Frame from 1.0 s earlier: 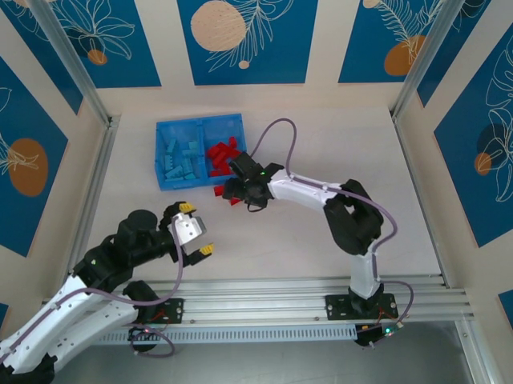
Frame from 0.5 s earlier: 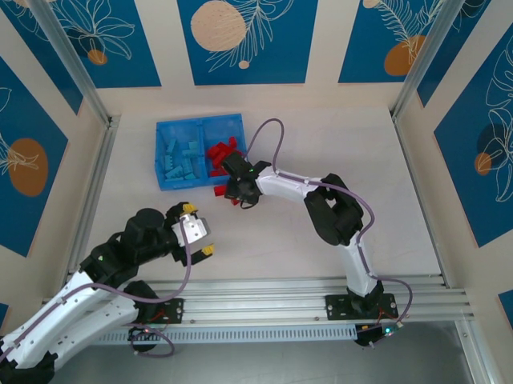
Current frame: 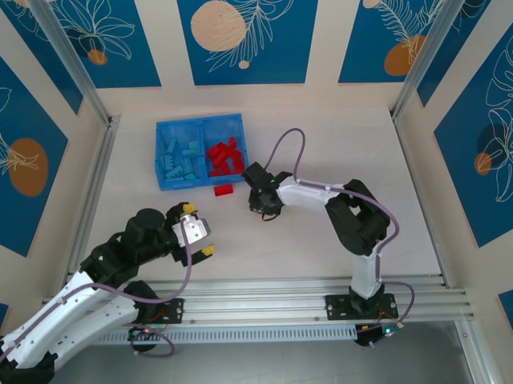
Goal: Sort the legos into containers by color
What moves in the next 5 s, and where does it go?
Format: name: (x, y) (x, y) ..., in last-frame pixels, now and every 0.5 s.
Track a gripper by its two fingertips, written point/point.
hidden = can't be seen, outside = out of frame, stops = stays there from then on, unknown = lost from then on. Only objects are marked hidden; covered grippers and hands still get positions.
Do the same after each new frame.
red lego brick: (224, 190) (224, 190) (224, 190) hidden hidden hidden hidden hidden hidden (231, 141) (235, 137)
robot's left gripper: (198, 212)/(212, 244) (187, 204)/(206, 234) (171, 197)/(196, 222) (172, 195)/(200, 215) (200, 211)/(228, 204) (211, 196)/(237, 190) (213, 193)/(230, 190) (213, 190)/(230, 187) (211, 138)/(227, 134) (202, 133)/(229, 129) (155, 184)/(188, 187)
robot's right gripper: (257, 207)/(263, 208) (233, 174)/(239, 172) (221, 151)/(228, 149) (227, 147)/(240, 144) (285, 184)/(313, 179) (294, 194)/(322, 190) (294, 194)/(322, 192) (289, 198)/(315, 195) (284, 201)/(310, 198) (295, 202)/(323, 200) (334, 196)/(366, 199)

